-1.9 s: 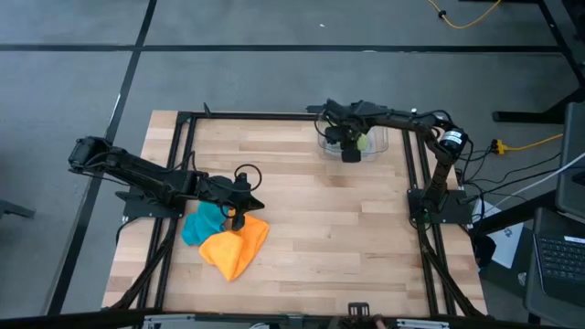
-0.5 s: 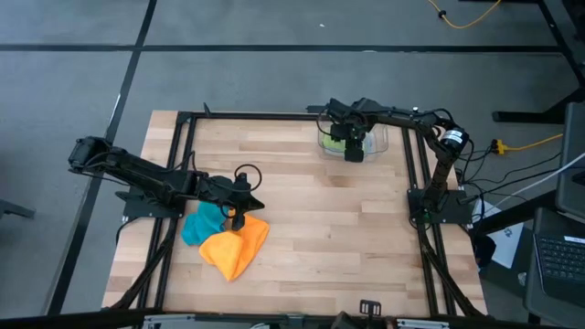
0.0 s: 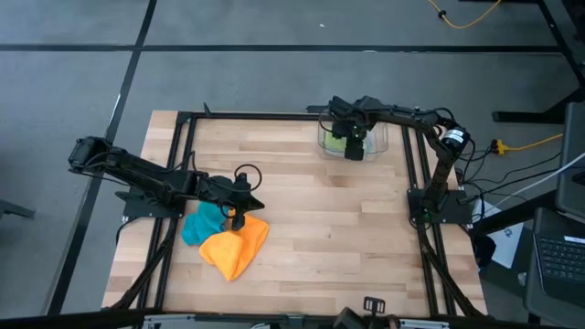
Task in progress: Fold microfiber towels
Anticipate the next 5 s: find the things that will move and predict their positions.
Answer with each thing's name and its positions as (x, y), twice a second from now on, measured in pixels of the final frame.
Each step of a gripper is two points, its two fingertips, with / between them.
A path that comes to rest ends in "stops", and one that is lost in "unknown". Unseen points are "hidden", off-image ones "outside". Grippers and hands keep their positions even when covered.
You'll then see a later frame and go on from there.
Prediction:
robot's right gripper: (353, 145)/(354, 139) (335, 140)/(336, 135) (335, 144)/(336, 139) (335, 148)/(336, 143) (335, 148)/(335, 142) (334, 147)/(335, 142) (321, 129)/(322, 124) (295, 182)/(294, 176) (290, 214)/(288, 207) stops

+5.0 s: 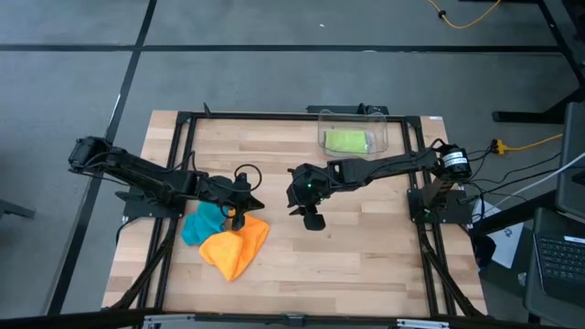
robot's right gripper: (290, 215)/(288, 208) (290, 215)/(288, 208) (290, 215)/(288, 208) (290, 215)/(288, 208) (290, 215)/(288, 208) (290, 215)/(288, 208) (287, 218)/(286, 210) (284, 227)/(284, 220) (281, 227)/(281, 220) (284, 230)/(284, 223) (282, 236)/(281, 228)

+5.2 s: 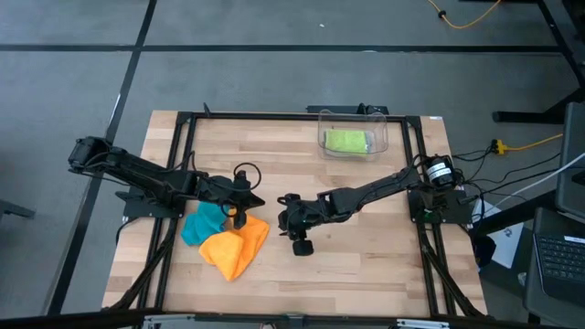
orange microfiber towel: (235, 245) (235, 245) (235, 245) (235, 245) (235, 245) (234, 245) (251, 235) (268, 226) (280, 218) (291, 209) (301, 203)
teal microfiber towel: (204, 221) (204, 221) (204, 221) (204, 221) (204, 221) (204, 221) (209, 222) (214, 222) (217, 220) (220, 219) (222, 218)
robot's right gripper: (280, 236)/(279, 228) (280, 235)/(280, 228) (271, 240)/(271, 233) (267, 229)/(268, 223) (266, 230)/(267, 224) (262, 228)/(263, 222) (269, 229)/(269, 229) (305, 202)/(305, 202) (305, 175)/(305, 175) (296, 189)/(297, 187) (315, 213)/(318, 201)

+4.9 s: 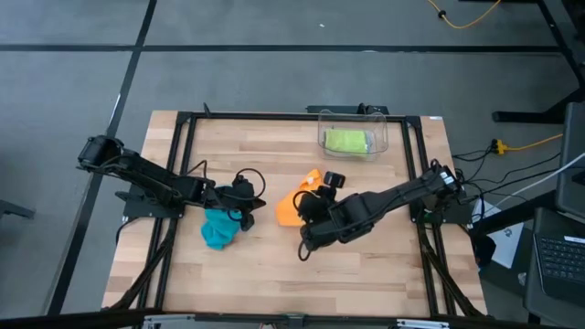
robot's left gripper: (266, 204)/(266, 204) (266, 204)/(266, 204) (266, 204)/(266, 204) (266, 204)/(266, 204) (266, 204)/(266, 204) (266, 203)/(266, 204) (266, 203)/(266, 204) (278, 209)/(278, 211) (304, 211)/(303, 219) (312, 214)/(311, 222) (317, 202)/(316, 210)
robot's right gripper: (310, 202)/(313, 192) (323, 221)/(326, 209) (333, 219)/(334, 210) (314, 225)/(314, 216) (312, 216)/(314, 208) (314, 209)/(315, 201) (321, 197)/(321, 197) (309, 210)/(309, 210) (314, 193)/(314, 193) (321, 193)/(321, 193) (324, 198)/(324, 198)

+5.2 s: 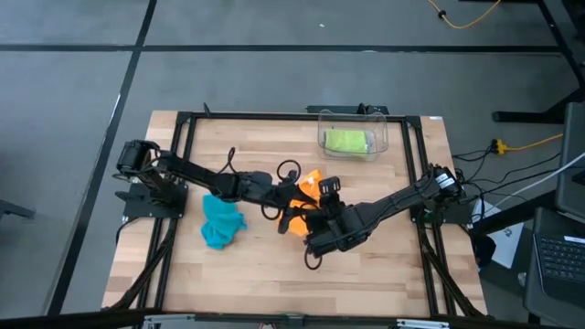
orange microfiber towel: (301, 207) (301, 207) (301, 218) (302, 220) (303, 216) stops
robot's left gripper: (317, 204)/(316, 212) (311, 212)/(310, 220) (298, 248)/(293, 256) (298, 184)/(301, 192) (292, 191)/(295, 199) (299, 199)/(301, 207) (302, 235)/(299, 244) (306, 196)/(307, 206) (310, 211)/(308, 221) (310, 203)/(310, 213) (310, 202)/(310, 211)
robot's right gripper: (322, 196)/(322, 196) (318, 193)/(318, 193) (321, 189)/(321, 189) (328, 189)/(328, 189) (318, 183)/(318, 183) (320, 179)/(320, 179) (320, 175)/(320, 175) (323, 199)/(323, 199) (310, 194)/(310, 194) (312, 197)/(312, 197) (317, 200)/(317, 200)

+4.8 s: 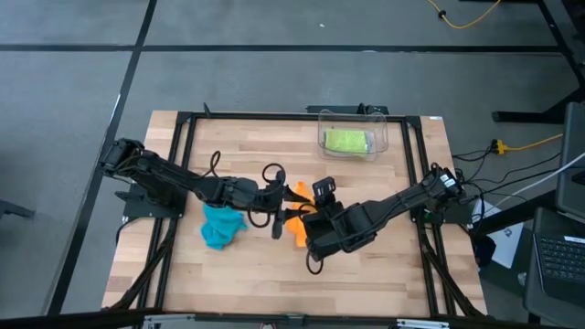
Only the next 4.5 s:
orange microfiber towel: (304, 215) (304, 215) (302, 215) (300, 214) (300, 215) (298, 205) (293, 180) (291, 183) (290, 210) (289, 230)
robot's left gripper: (310, 202)/(310, 212) (310, 203)/(310, 213) (311, 210)/(310, 219) (309, 224)/(306, 233) (306, 228)/(304, 237) (301, 206)/(301, 206) (284, 149)/(284, 149) (280, 187)/(280, 187) (275, 244)/(275, 244) (269, 256)/(270, 261)
robot's right gripper: (316, 198)/(316, 198) (312, 196)/(312, 196) (305, 190)/(305, 190) (313, 175)/(313, 175) (314, 168)/(314, 168) (321, 163)/(321, 163) (321, 137)/(321, 137) (322, 172)/(322, 172) (327, 231)/(327, 230) (330, 255)/(328, 248)

